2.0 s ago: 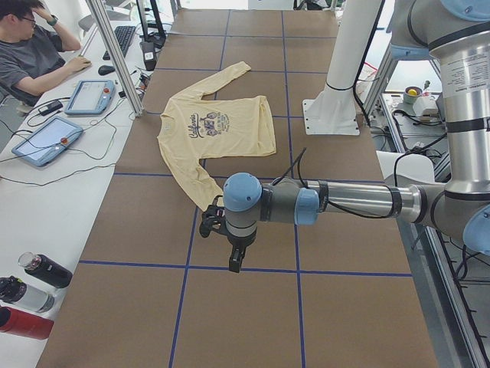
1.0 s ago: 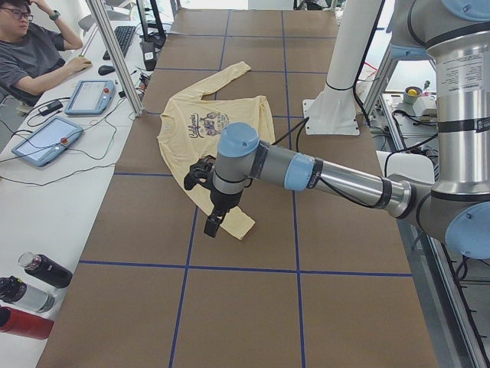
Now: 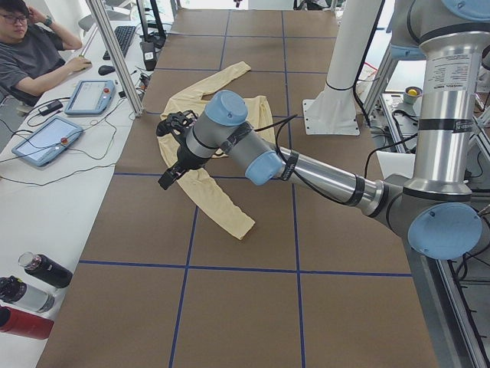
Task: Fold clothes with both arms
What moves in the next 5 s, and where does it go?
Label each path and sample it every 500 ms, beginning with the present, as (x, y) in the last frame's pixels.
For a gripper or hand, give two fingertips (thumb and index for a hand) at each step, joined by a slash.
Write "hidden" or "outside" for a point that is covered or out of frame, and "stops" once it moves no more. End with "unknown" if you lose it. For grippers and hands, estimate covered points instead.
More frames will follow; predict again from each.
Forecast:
hand on the left: (31, 17)/(26, 9) (31, 17)/(26, 9) (31, 17)/(26, 9) (31, 17)/(26, 9) (31, 14)/(26, 7) (31, 13)/(27, 7) (39, 37)/(35, 35) (47, 60)/(43, 63) (51, 68)/(46, 74) stops
hand on the right: (81, 57)/(90, 61) (81, 57)/(91, 61) (81, 57)/(91, 61) (81, 57)/(91, 61) (81, 57)/(91, 61) (80, 58)/(90, 62) (70, 62)/(79, 67) (59, 66)/(68, 72) (55, 67)/(64, 74) stops
robot's right gripper: (238, 8)/(236, 3) (237, 31)/(237, 26) (241, 50)/(240, 45) (243, 61)/(243, 56) (244, 65)/(243, 61) (243, 66)/(242, 63) (243, 64)/(243, 64) (246, 60)/(246, 59) (250, 55)/(250, 55) (250, 54)/(250, 54) (231, 55)/(231, 54)

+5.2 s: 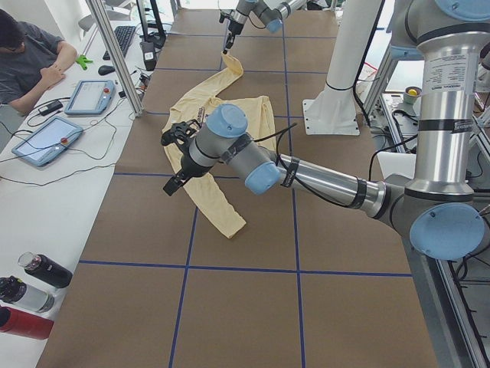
robot's left gripper: (169, 192)/(189, 176) (169, 193)/(189, 177) (169, 193)/(189, 177) (169, 193)/(189, 177) (169, 193)/(189, 177) (169, 194)/(189, 178) (169, 194)/(189, 177) (171, 195)/(191, 179) (180, 197)/(197, 180) (197, 211)/(209, 192) (205, 233)/(216, 214)
robot's right gripper: (225, 54)/(225, 54) (213, 57)/(213, 57) (192, 80)/(192, 80) (188, 104)/(188, 104) (187, 118)/(188, 118) (187, 124)/(190, 121) (185, 122)/(191, 115) (192, 98)/(198, 88) (211, 60)/(213, 52) (228, 32)/(226, 24) (236, 17)/(232, 10)

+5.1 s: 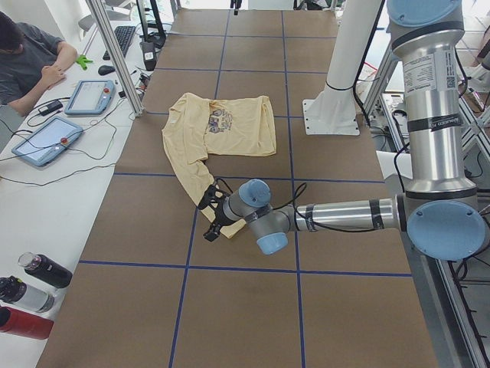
robot's left gripper: (206, 235)/(216, 215) (218, 236)/(225, 221) (221, 237)/(227, 224) (223, 238)/(227, 228) (225, 237)/(229, 228) (226, 237)/(229, 230) (228, 234)/(228, 234) (230, 218)/(230, 217) (214, 176)/(214, 176) (200, 122)/(200, 122) (197, 87)/(197, 87)

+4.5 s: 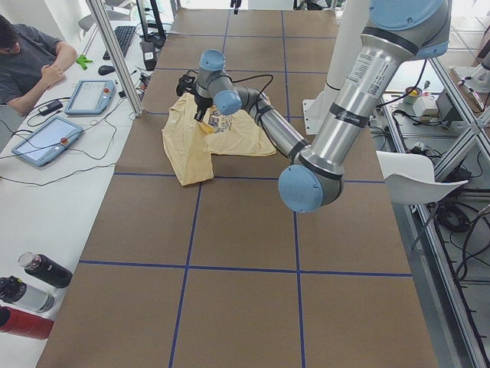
hand on the left: (51, 67)/(46, 74) (51, 67)/(46, 74) (51, 67)/(46, 74) (51, 67)/(46, 74) (51, 67)/(46, 74) (46, 77)/(44, 85) (45, 82)/(44, 90) stops
hand on the right: (54, 66)/(64, 74) (54, 66)/(64, 73) (54, 66)/(64, 73) (54, 66)/(64, 73) (54, 65)/(64, 73) (51, 54)/(57, 61) (50, 53)/(54, 59) (52, 61)/(56, 67) (50, 64)/(54, 69) stops
robot's left gripper: (200, 121)/(200, 121) (197, 87)/(197, 87) (198, 79)/(198, 79) (196, 81)/(196, 81) (195, 82)/(195, 78) (197, 86)/(200, 72) (213, 101)/(217, 87) (228, 119)/(233, 104) (237, 138)/(242, 122) (253, 150)/(256, 135) (262, 154)/(263, 143)
robot's right gripper: (236, 15)/(233, 9) (236, 16)/(233, 9) (236, 16)/(233, 10) (236, 16)/(233, 10) (236, 16)/(233, 10) (234, 16)/(231, 10) (233, 21)/(232, 16) (241, 39)/(241, 34) (254, 60)/(255, 53) (261, 67)/(262, 60) (261, 68)/(262, 60)

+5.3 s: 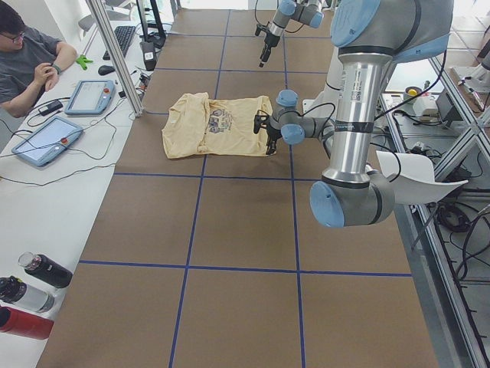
yellow long-sleeve shirt: (217, 127) (217, 127) (217, 127) (217, 127) (217, 127) (217, 127) (217, 127) (217, 127) (217, 127) (219, 124) (222, 119)
robot's left gripper: (267, 155)/(268, 146) (273, 155)/(273, 148) (274, 153)/(274, 151) (274, 152)/(274, 151) (274, 149)/(274, 149) (273, 149)/(273, 149) (273, 149)/(273, 149) (274, 149)/(274, 149) (274, 149)/(274, 149) (274, 146)/(274, 146) (282, 124)/(282, 123)
robot's right gripper: (261, 68)/(262, 60) (261, 68)/(262, 61) (261, 68)/(262, 61) (261, 68)/(262, 61) (262, 77)/(264, 70) (266, 94)/(268, 86) (267, 96)/(268, 92) (267, 99)/(267, 95) (266, 99)/(267, 97) (265, 96)/(265, 96) (268, 78)/(268, 78)

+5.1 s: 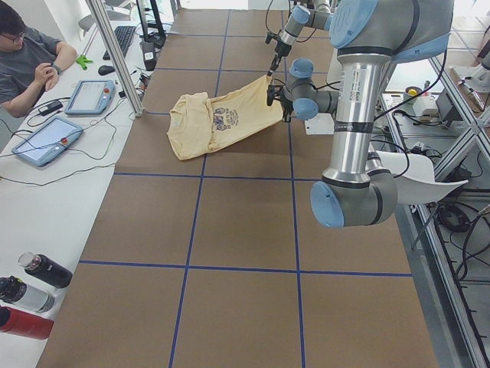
yellow long-sleeve shirt: (223, 119) (249, 110) (249, 114) (247, 118) (245, 120) (242, 121) (240, 122) stops
robot's left gripper: (283, 121)/(283, 121) (305, 103)/(305, 103) (313, 101)/(313, 100) (283, 111)/(283, 111) (254, 112)/(254, 112) (238, 120)/(238, 119) (229, 128)/(229, 127) (223, 134)/(223, 134) (217, 136)/(217, 136) (217, 137)/(217, 136) (218, 137)/(221, 125)
robot's right gripper: (270, 76)/(270, 76) (297, 58)/(297, 58) (297, 57)/(297, 57) (274, 66)/(274, 66) (256, 61)/(256, 61) (239, 66)/(239, 66) (225, 73)/(225, 73) (216, 81)/(216, 81) (214, 81)/(214, 80) (213, 81)/(213, 81) (210, 81)/(214, 73)

